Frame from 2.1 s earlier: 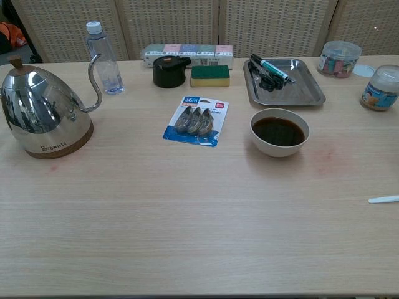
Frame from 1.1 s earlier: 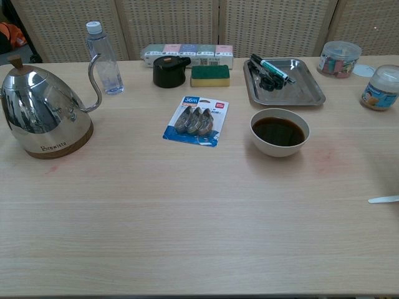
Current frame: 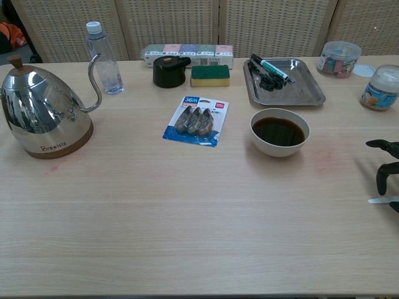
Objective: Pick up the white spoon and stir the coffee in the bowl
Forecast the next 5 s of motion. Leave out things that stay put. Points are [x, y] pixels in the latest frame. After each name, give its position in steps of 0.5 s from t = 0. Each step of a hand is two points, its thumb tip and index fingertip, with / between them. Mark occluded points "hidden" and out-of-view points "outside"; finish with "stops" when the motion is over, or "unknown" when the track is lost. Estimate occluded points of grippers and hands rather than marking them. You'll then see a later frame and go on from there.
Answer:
white plastic spoon: [398, 199] [398, 199] [398, 199] [398, 198] [398, 189] [384, 147] [343, 86] [283, 80] [253, 107] [256, 117] [262, 119]
five-fingered robot hand: [390, 204]/[382, 194] [386, 203]/[379, 194] [385, 205]/[378, 197] [384, 206]/[378, 199] [383, 194]/[380, 188] [369, 144]/[366, 138] [329, 74]/[326, 68] [271, 64]/[268, 59] [238, 91]/[236, 87] [241, 105]/[239, 100] [250, 108]/[249, 103]

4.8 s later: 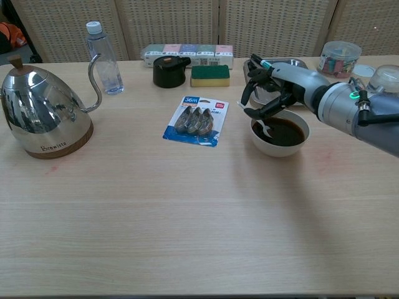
white plastic spoon: [257, 121] [270, 117] [277, 124] [271, 120] [285, 115] [282, 120] [277, 113] [302, 117] [289, 112] [293, 111] [300, 119]
white bowl of coffee: [280, 132] [280, 132] [281, 132] [282, 132] [284, 132] [285, 131] [285, 131] [291, 130] stops
five-fingered robot hand: [244, 110]/[243, 105] [259, 104]/[258, 100] [267, 112]/[265, 108] [259, 109]/[257, 105] [280, 102]/[280, 97] [279, 108]/[278, 102] [272, 101]/[272, 96] [301, 102]/[300, 97] [286, 97]/[285, 93] [292, 97]/[292, 91] [303, 106]/[301, 101]

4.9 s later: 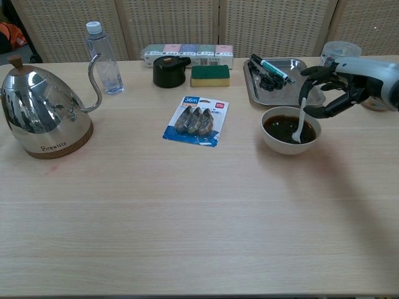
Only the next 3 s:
white plastic spoon: [301, 121] [297, 110] [305, 111] [302, 116] [287, 111] [277, 112] [272, 122]
five-fingered robot hand: [304, 109]/[302, 104] [300, 96]/[298, 91] [310, 96]/[308, 91] [306, 101]/[304, 97] [289, 97]/[287, 93] [290, 107]/[284, 74] [327, 99]/[314, 37]

